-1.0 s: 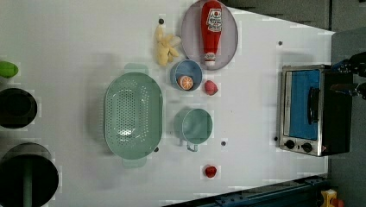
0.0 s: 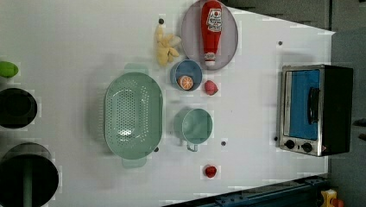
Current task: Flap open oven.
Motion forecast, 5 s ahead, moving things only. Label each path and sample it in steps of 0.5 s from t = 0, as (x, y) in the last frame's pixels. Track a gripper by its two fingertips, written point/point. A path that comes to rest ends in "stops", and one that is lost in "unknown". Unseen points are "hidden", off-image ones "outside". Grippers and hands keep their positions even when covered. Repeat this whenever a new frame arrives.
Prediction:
blue oven door with black handle: (304, 105) (304, 105) (304, 105) (304, 105) (304, 105) (304, 105) (304, 105) (300, 104) (291, 104) (282, 104) (274, 103)
robot gripper: (359, 137)/(353, 123) (344, 128)/(343, 125) (346, 119)/(345, 116) (341, 113)/(341, 111) (326, 111)/(326, 109) (314, 110)/(314, 107) (313, 109)/(313, 106) (301, 108)/(301, 105) (287, 108)/(287, 105) (272, 107)/(272, 104) (262, 106)/(262, 103)

